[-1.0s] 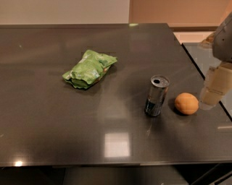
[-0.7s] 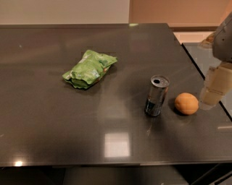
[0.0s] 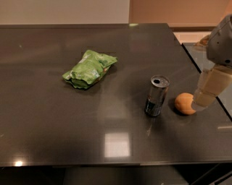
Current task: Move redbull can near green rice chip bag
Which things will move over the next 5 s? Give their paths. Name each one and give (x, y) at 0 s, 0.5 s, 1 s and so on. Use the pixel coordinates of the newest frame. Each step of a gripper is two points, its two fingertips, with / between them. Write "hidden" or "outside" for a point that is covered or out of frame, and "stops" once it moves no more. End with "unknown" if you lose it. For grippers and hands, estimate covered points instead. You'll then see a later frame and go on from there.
Red Bull can: (157, 96) (157, 96) (157, 96) (157, 96) (156, 96) (156, 96) (156, 95) (143, 80) (124, 66) (110, 65) (106, 68)
robot gripper: (196, 108)/(193, 48) (185, 112)/(180, 54) (173, 116)/(167, 60) (167, 117)/(161, 63) (161, 110)/(156, 72) (155, 102)/(153, 79) (154, 97)/(154, 78) (140, 81)/(141, 62) (121, 66)/(122, 48) (107, 66)/(108, 48) (103, 67)/(103, 50)

